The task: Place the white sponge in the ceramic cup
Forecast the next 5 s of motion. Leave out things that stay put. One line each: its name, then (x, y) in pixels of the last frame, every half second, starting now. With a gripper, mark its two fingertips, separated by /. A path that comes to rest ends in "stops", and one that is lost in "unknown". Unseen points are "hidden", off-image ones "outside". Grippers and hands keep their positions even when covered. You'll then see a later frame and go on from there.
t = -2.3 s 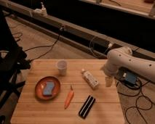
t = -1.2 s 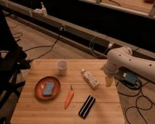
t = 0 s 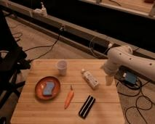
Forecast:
robot's right gripper: (107, 85)/(101, 70) (96, 79)/(86, 66) (85, 81)/(72, 70) (82, 81)/(68, 70) (71, 81)/(57, 72) (63, 83)/(48, 76) (58, 83)/(41, 78) (57, 83)/(40, 77) (54, 86)/(38, 81) (55, 90)/(40, 83) (56, 93)/(42, 87)

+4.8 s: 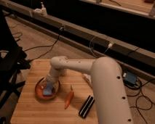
blue sponge: (49, 89) (49, 88) (48, 86) (46, 79) (46, 73) (47, 70) (50, 67) (55, 64) (58, 64) (59, 64) (59, 64)
robot's right gripper: (56, 92)/(41, 86) (54, 93)/(45, 90) (48, 89)/(47, 88) (45, 82)/(44, 82) (47, 74)/(46, 73) (46, 74)/(45, 73) (50, 68)/(49, 67) (58, 67)/(55, 64) (62, 69)/(53, 61) stops

